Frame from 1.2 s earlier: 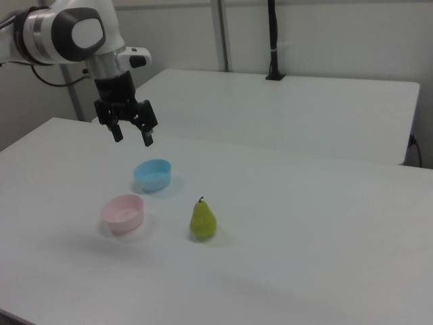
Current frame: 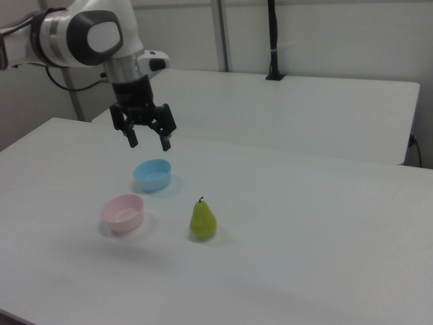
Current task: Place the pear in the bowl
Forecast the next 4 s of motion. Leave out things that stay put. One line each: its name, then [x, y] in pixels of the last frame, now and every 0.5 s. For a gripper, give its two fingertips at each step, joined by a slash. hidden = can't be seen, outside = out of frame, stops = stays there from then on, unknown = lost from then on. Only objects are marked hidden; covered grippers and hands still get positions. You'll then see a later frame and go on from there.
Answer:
green pear: [203, 220] [203, 220] [203, 220] [204, 220] [191, 214] [160, 198] [128, 183] [116, 185] [120, 201]
gripper: [166, 149]/[136, 147] [202, 174]/[170, 171] [217, 209]/[186, 206] [221, 221]/[191, 218] [216, 219]/[196, 218] [201, 185]/[179, 184] [141, 167]/[122, 166] [127, 190]/[109, 189] [131, 204]/[114, 204]

